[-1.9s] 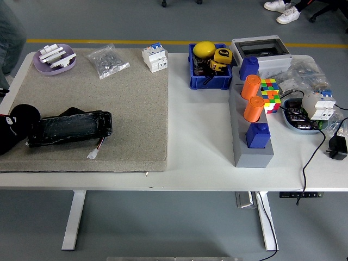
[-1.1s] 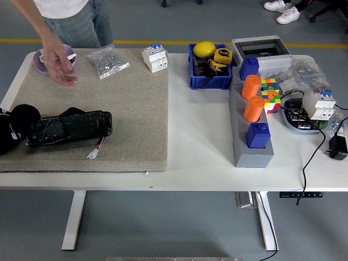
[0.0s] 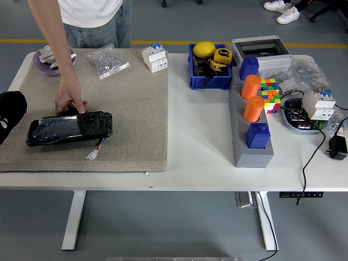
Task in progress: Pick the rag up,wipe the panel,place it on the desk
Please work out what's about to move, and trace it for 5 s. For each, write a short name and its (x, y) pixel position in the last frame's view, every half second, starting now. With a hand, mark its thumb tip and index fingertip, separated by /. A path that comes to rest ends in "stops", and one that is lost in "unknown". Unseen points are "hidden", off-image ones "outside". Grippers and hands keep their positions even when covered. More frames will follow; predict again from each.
black cloth rag: (9, 113) (13, 119) (27, 126) (52, 125) (77, 126) (98, 131) (98, 128) (74, 126) (48, 126) (25, 129) (33, 127)
five-fingered robot hand: outside (3, 108)/(0, 113) (18, 111)/(20, 116) (48, 108)/(48, 115) (76, 108)/(75, 115) (100, 113)/(99, 120) (99, 109)/(98, 117) (71, 108)/(71, 115) (40, 110)/(41, 116) (17, 112)/(18, 119) (24, 110)/(26, 117)

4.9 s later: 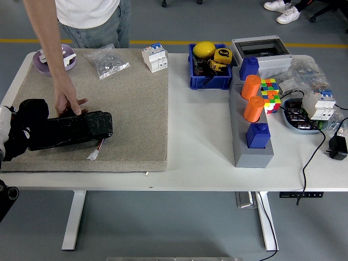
black cloth rag: (28, 128) (55, 126) (78, 124) (104, 128) (94, 126) (67, 125) (43, 126) (26, 130) (48, 127) (76, 124) (97, 127)
five-fingered robot hand: (18, 111)/(20, 117) (46, 108)/(47, 115) (77, 106)/(76, 114) (107, 110)/(104, 118) (94, 108)/(92, 115) (61, 108)/(61, 115) (33, 110)/(35, 116) (15, 114)/(17, 120) (38, 110)/(40, 116) (74, 106)/(73, 114) (98, 109)/(96, 117)

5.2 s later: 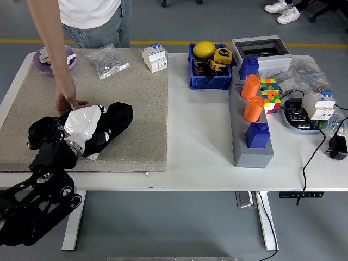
black cloth rag: (105, 128) (85, 126) (59, 127) (33, 125) (14, 120) (13, 124) (17, 127) stops
five-fingered robot hand: (107, 110)/(105, 118) (82, 109)/(82, 116) (50, 110)/(52, 117) (24, 111)/(25, 117) (4, 108)/(4, 114) (7, 112)/(3, 117) (13, 112)/(5, 116) (14, 112)/(2, 110) (13, 107)/(5, 89) (17, 89)/(7, 74) (2, 84)/(0, 73)

